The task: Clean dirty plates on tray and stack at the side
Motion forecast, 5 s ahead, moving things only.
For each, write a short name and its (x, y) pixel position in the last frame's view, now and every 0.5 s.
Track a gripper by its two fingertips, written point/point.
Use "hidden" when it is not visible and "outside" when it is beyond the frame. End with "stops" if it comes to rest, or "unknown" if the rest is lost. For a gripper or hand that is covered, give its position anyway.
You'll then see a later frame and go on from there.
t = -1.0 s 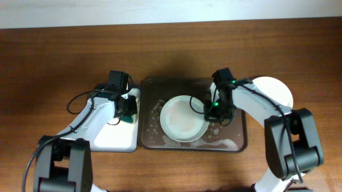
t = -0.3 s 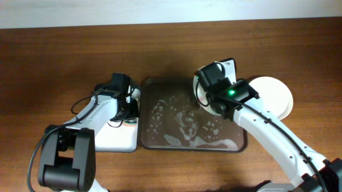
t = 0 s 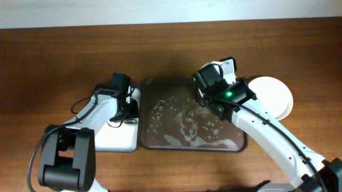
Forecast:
white plate: (216, 87) (220, 82) (220, 82) (237, 75) (265, 92) (271, 97) stops
robot's left gripper: (130, 116)/(132, 115) (118, 102)/(139, 99) (129, 100)/(129, 100) (115, 104)/(139, 101) (115, 104)/(139, 101) (109, 107)/(133, 101) (112, 128)/(135, 123) (98, 129)/(127, 127) stops
robot's right gripper: (239, 85)/(239, 85) (243, 81)/(243, 81) (243, 81)/(243, 81) (249, 76)/(249, 76) (300, 105)/(300, 105) (229, 101)/(251, 105) (231, 120)/(257, 119) (242, 127)/(272, 124) (244, 127)/(275, 120) (232, 116)/(260, 109) (229, 120)/(256, 114)

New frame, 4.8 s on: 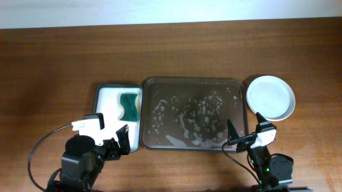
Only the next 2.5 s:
robot's left gripper: (98, 129)/(127, 127) (98, 129)/(127, 127) (90, 124)/(118, 123) (94, 121)/(123, 123) stops

